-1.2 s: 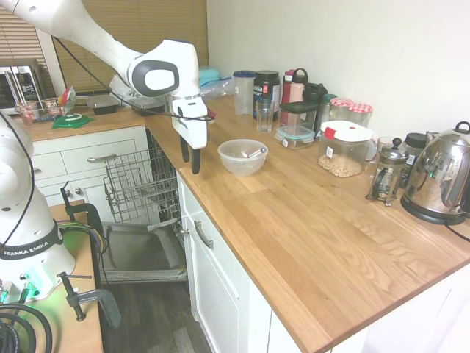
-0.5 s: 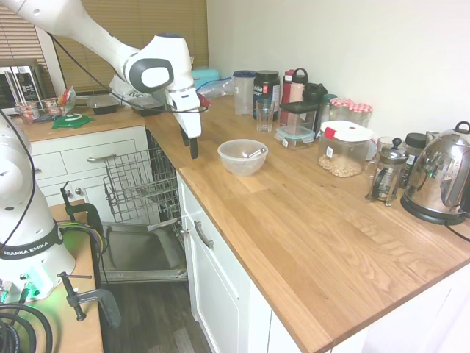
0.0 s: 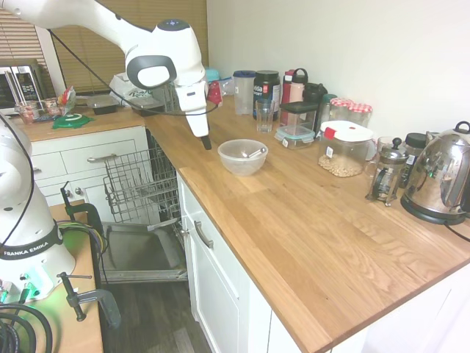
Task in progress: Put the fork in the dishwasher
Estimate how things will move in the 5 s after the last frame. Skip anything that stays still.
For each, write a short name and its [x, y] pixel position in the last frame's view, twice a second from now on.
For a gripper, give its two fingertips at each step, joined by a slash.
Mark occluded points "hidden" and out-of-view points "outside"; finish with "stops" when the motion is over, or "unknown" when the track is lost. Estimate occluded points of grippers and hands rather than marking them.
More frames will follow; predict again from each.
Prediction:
metal fork with white handle: [248, 157] [248, 157] [248, 157] [248, 157] [249, 156] [252, 156] [254, 155] [250, 143] [216, 115] [155, 92] [130, 108]
gripper: [209, 147]/[208, 130] [229, 143]/[231, 127] [230, 144]/[238, 133] [243, 162]/[252, 152] [246, 164]/[255, 156] [251, 163]/[258, 158] [253, 159]/[255, 157] [254, 148]/[255, 148] [227, 119]/[227, 118] [156, 93]/[156, 93] [140, 109]/[140, 109]

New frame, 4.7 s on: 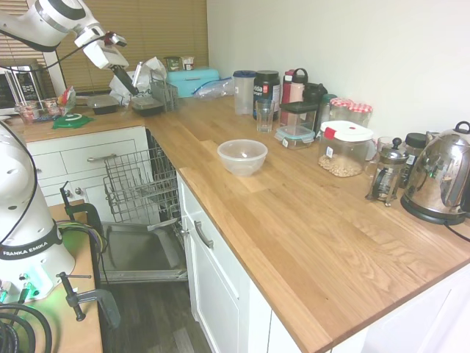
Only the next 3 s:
metal fork with white handle: [133, 88] [128, 118] [132, 144] [136, 154] [140, 156] [147, 187] [154, 222]
gripper: [140, 91]/[140, 91] [135, 117]/[135, 118] [137, 144]/[137, 144] [139, 153]/[139, 154] [144, 156]/[144, 156] [145, 154]/[145, 155] [145, 133]/[145, 135]

